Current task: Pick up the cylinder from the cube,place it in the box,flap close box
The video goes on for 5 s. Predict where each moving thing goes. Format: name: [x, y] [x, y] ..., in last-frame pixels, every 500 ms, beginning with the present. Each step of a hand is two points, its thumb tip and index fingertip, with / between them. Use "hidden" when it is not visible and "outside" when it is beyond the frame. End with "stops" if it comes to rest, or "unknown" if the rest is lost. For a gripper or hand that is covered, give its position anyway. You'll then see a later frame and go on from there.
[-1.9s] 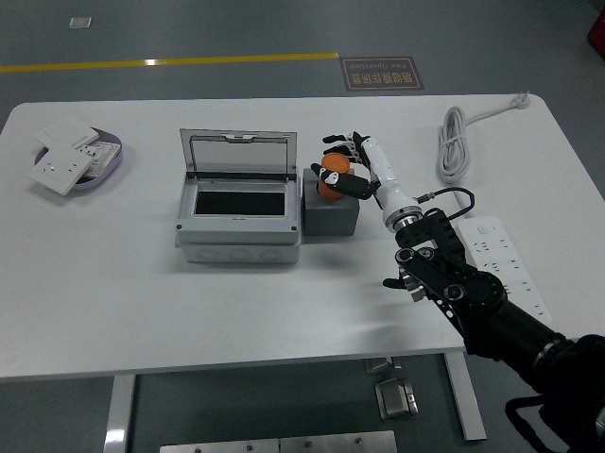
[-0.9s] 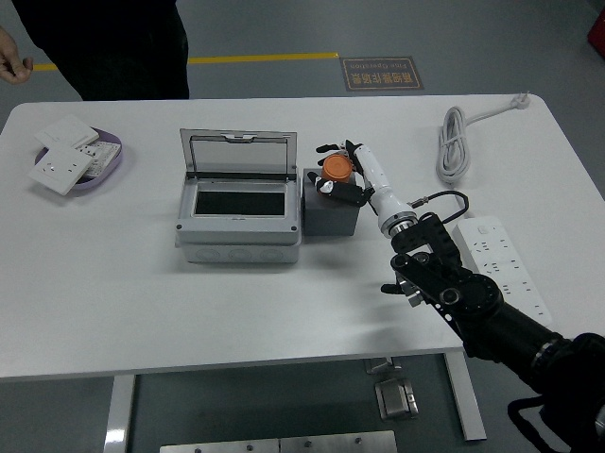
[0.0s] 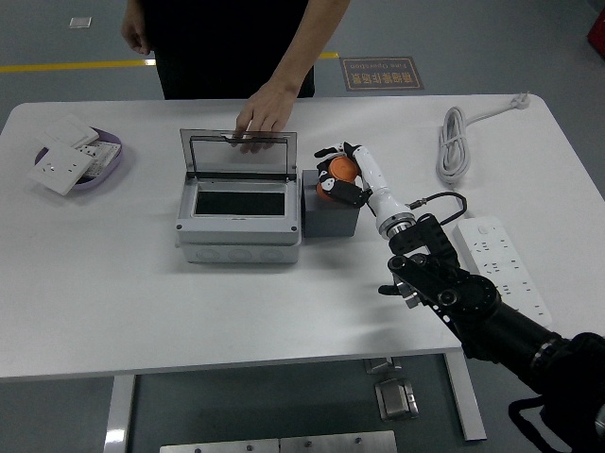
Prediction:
orange cylinder: [337, 177] [344, 166] [325, 154] [275, 175] [274, 179] [275, 189] [274, 198] [267, 202] [261, 203] [244, 210] hidden
five-fingered robot hand: [321, 170]/[315, 155] [327, 155]/[320, 138] [306, 143]/[297, 126] [242, 163]/[231, 149] [243, 177]/[231, 164] [245, 191]/[234, 181] [247, 199]/[235, 190] [226, 201]/[214, 185] [196, 190]/[187, 166] [206, 143]/[200, 120] [261, 130]/[259, 111]
human hand on the left: [145, 51]/[147, 48] [154, 61]/[164, 57] [151, 60]/[163, 57] [146, 59]/[157, 54] [148, 63]/[160, 58] [150, 64]/[161, 59] [151, 65]/[162, 61] [149, 66]/[161, 62] [151, 62]/[161, 58] [159, 59]/[165, 55] [151, 68]/[163, 63]
human hand on the right: [234, 143]/[244, 152] [236, 151]/[234, 168] [235, 149]/[233, 167] [232, 151]/[233, 169] [234, 150]/[235, 168] [235, 150]/[235, 168] [234, 150]/[234, 168] [245, 136]/[248, 152] [265, 151]/[259, 168] [306, 170]/[309, 191] [242, 151]/[241, 170]

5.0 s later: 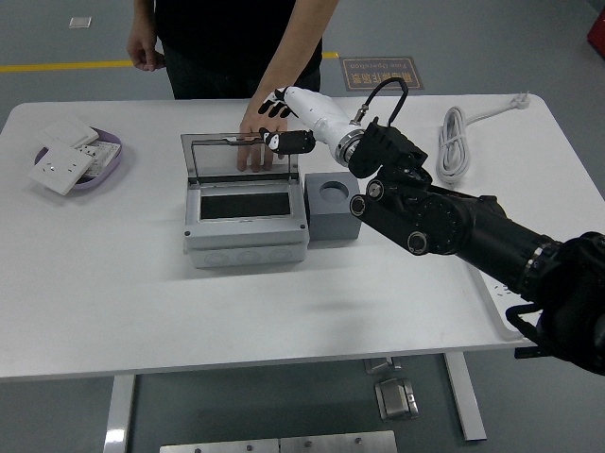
tinted transparent box lid: [241, 157] [241, 159] [240, 168] [240, 173] [240, 176] [241, 178] [246, 216] stops
five-fingered robot hand: [261, 130]/[259, 111] [245, 152]/[241, 132] [226, 176]/[220, 155] [234, 184]/[227, 164] [231, 193]/[223, 173] [238, 205]/[223, 178] [243, 213]/[226, 188] [289, 158]/[281, 136] [378, 117]/[376, 96] [475, 109]/[483, 89] [533, 115]/[566, 87]
human hand on the left: [151, 68]/[163, 63] [155, 67]/[164, 62] [155, 64]/[165, 59] [142, 43]/[155, 42] [62, 25]/[78, 21] outside outside outside outside outside outside
human hand on the right: [242, 151]/[241, 170] [241, 151]/[241, 170] [238, 148]/[240, 166] [234, 146]/[241, 162] [223, 143]/[235, 155] [208, 138]/[232, 161] [196, 152]/[234, 169] outside outside outside outside

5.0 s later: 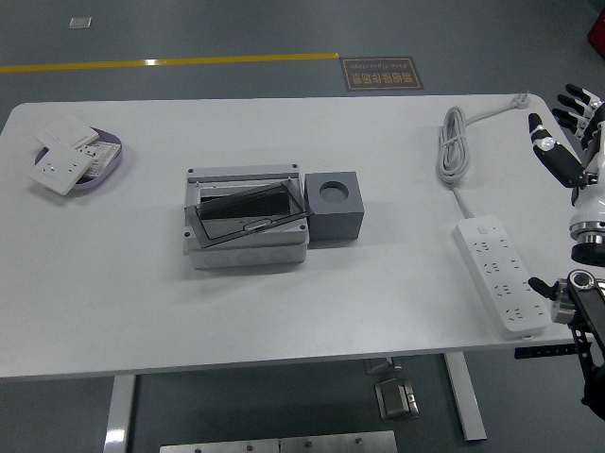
tinted transparent box lid: [247, 214] [247, 214] [247, 214] [247, 214] [247, 214] [247, 214] [247, 214] [247, 214] [247, 214] [244, 203] [241, 181]
five-fingered robot hand: [533, 115]/[566, 87] [560, 115]/[592, 95] [566, 111]/[597, 95] [573, 108]/[602, 93] [578, 105]/[603, 91] [573, 104]/[603, 89] [556, 103]/[593, 80] [545, 104]/[579, 79] [543, 101]/[573, 79] [538, 97]/[565, 77] [534, 100]/[558, 81]
human hand on the left: outside outside outside outside outside outside outside outside outside [82, 27]/[78, 38] [110, 17]/[105, 26]
human hand on the right: outside outside outside outside outside outside outside outside [119, 79]/[135, 91] [193, 160]/[212, 168] [237, 192]/[256, 196]

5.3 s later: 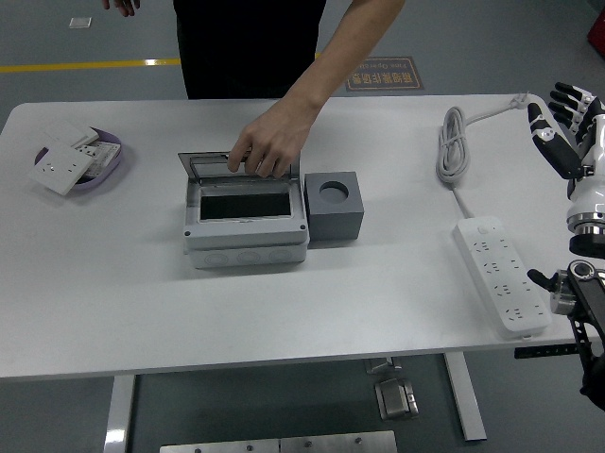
orange cylinder: hidden hidden [232, 213] [301, 187] [334, 191] [330, 200] stops
dark grey cube with round recess: [334, 206] [334, 206] [334, 206] [334, 206] [331, 217] [328, 227] stops
light grey plastic box: [246, 217] [246, 217] [246, 217] [246, 217] [242, 218] [237, 218] stops
tinted transparent box lid: [240, 166] [239, 160] [239, 160] [239, 166] [238, 167] [235, 168] [230, 167] stops
five-fingered robot hand: [533, 104]/[556, 85] [529, 106]/[549, 90] [534, 102]/[553, 86] [540, 97]/[560, 82] [536, 100]/[555, 84] [527, 104]/[545, 86] [465, 110]/[483, 89] [383, 132]/[400, 104] [327, 162]/[343, 131] [303, 185]/[316, 156] [294, 196]/[306, 167]
human hand on the left: [138, 7]/[132, 14] [158, 9]/[153, 18] [176, 5]/[171, 13] [154, 20]/[149, 30] [141, 41]/[136, 50] [135, 71]/[133, 83] [149, 102]/[144, 122] outside outside outside outside
human hand on the right: [232, 170]/[249, 174] [210, 192]/[190, 210] [206, 204]/[174, 201] [290, 168]/[300, 177] [329, 171]/[350, 205] [292, 163]/[321, 203] [258, 149]/[284, 159] outside outside outside outside

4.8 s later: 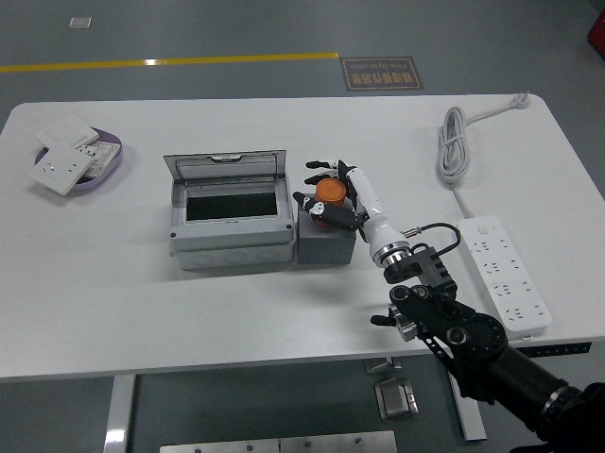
orange cylinder: [329, 202] [329, 202] [329, 203] [328, 200] [298, 189] [271, 190] [266, 191] [276, 192] [269, 186] [263, 179] [259, 192]
five-fingered robot hand: [294, 194]/[306, 165] [293, 197]/[305, 169] [303, 200]/[302, 180] [308, 194]/[302, 181] [273, 186]/[265, 177] [242, 194]/[234, 187] [240, 200]/[230, 192] [253, 203]/[241, 193] [242, 192]/[229, 172] [236, 188]/[221, 160] [234, 193]/[221, 160]
human hand on the left: outside outside outside outside [108, 57]/[107, 66] [139, 71]/[139, 76] [133, 74]/[137, 76] [135, 74]/[136, 79] stops
human hand on the right: outside outside outside [102, 56]/[115, 65] [187, 146]/[209, 152] [209, 165]/[228, 169] [209, 151]/[230, 160] [200, 145]/[233, 171] [210, 156]/[232, 168] [216, 151]/[232, 169] [217, 152]/[233, 171]

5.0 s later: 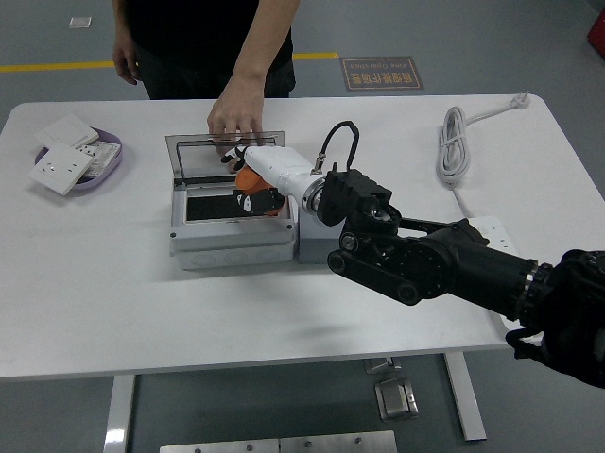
orange cylinder: [259, 192] [208, 215] stops
tinted transparent box lid: [227, 157] [227, 157] [227, 158] [227, 158] [227, 167] [227, 170] [227, 173] [227, 177] [229, 187] [232, 199] [232, 199]
five-fingered robot hand: [234, 193]/[221, 160] [217, 214]/[216, 148] [189, 164]/[197, 88] [231, 166]/[246, 102] [198, 194]/[208, 126] [207, 207]/[212, 141] [216, 218]/[218, 151] [217, 222]/[219, 158] [217, 223]/[219, 166] [240, 204]/[245, 152] [300, 154]/[316, 104]
human hand on the left: [137, 77]/[138, 83] [137, 77]/[138, 83] [137, 77]/[138, 83] [137, 77]/[138, 83] [139, 75]/[140, 80] [150, 68]/[151, 74] [166, 62]/[168, 68] [163, 60]/[165, 65] [130, 54]/[133, 60] [91, 49]/[94, 57] outside
human hand on the right: [217, 152]/[233, 171] [219, 159]/[233, 172] [217, 157]/[233, 171] [218, 159]/[233, 171] [217, 170]/[233, 172] [216, 165]/[232, 169] [217, 167]/[230, 165] [217, 169]/[229, 165] [217, 169]/[228, 164] [216, 169]/[228, 164] outside

